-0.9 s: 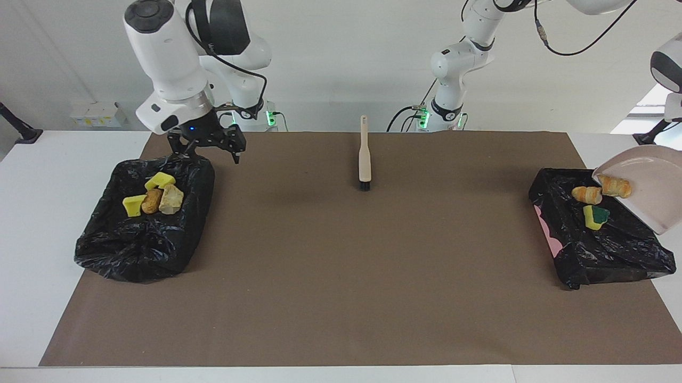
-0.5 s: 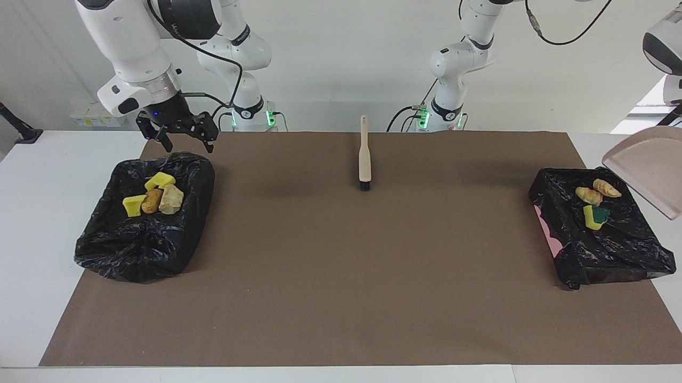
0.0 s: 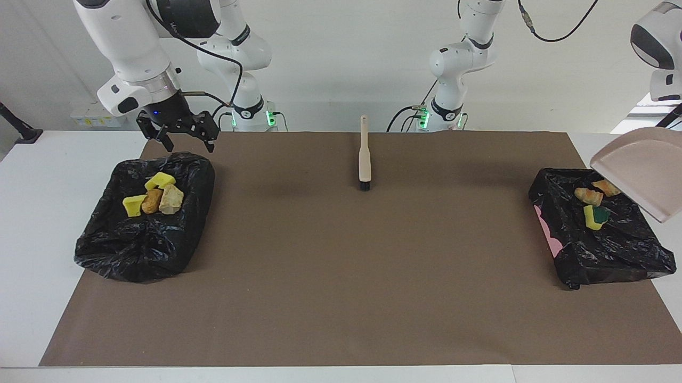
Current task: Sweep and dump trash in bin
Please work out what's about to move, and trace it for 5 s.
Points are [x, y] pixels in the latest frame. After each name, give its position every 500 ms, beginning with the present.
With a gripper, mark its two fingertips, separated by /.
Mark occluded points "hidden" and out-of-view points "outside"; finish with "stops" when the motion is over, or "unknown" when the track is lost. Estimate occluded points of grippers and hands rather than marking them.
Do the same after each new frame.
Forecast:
beige dustpan: [647, 170] [581, 193] [504, 215] [444, 244] [390, 267] [374, 267] stops
robot's left gripper: outside [623, 140]/[636, 147] [527, 161]/[539, 166] [451, 187]/[463, 190] [390, 214]/[401, 216] [372, 219]/[382, 220] [367, 220]/[379, 221] [382, 218]/[412, 219] [466, 189]/[502, 190] [529, 136]/[569, 139] [532, 131]/[572, 134]

